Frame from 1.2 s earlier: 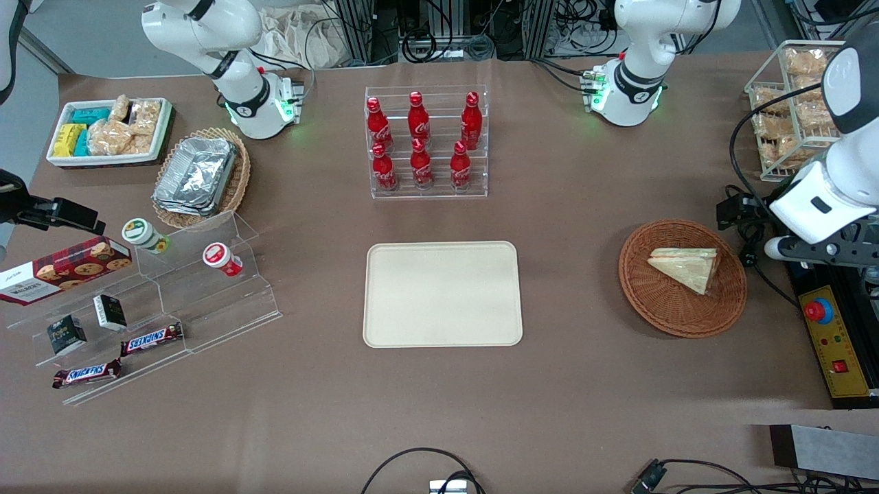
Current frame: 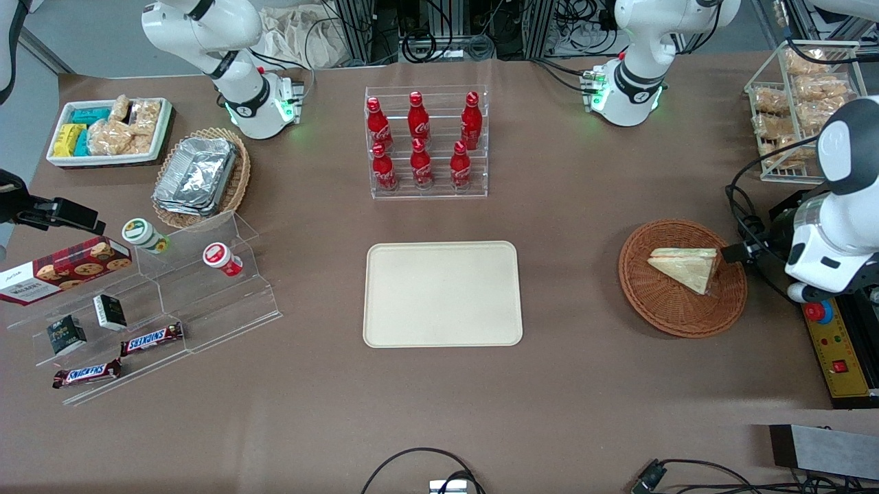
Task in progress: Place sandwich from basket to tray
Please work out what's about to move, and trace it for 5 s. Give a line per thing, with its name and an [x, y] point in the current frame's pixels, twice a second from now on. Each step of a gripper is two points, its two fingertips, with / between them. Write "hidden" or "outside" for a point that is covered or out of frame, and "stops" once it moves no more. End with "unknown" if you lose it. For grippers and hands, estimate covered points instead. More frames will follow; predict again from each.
triangular wrapped sandwich: [688, 266] [688, 266] [688, 266] [688, 266] [687, 267] [679, 271] [671, 273] [666, 272] hidden hidden hidden
gripper: [725, 252]/[770, 236] [715, 270]/[747, 245] [701, 265]/[726, 239] [705, 260]/[726, 232] [690, 270]/[709, 241] [685, 282]/[694, 266] [685, 278]/[690, 270] [662, 277]/[670, 272] [527, 260]/[536, 258] [492, 290]/[501, 289] [489, 293]/[505, 291]

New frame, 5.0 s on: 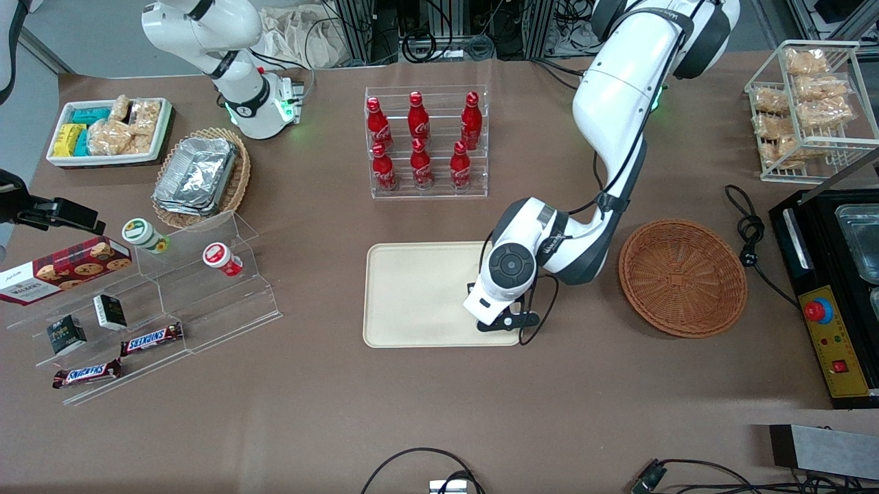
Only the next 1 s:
gripper: [490, 293]/[504, 291] [493, 300]/[533, 293] [588, 283]/[634, 272]

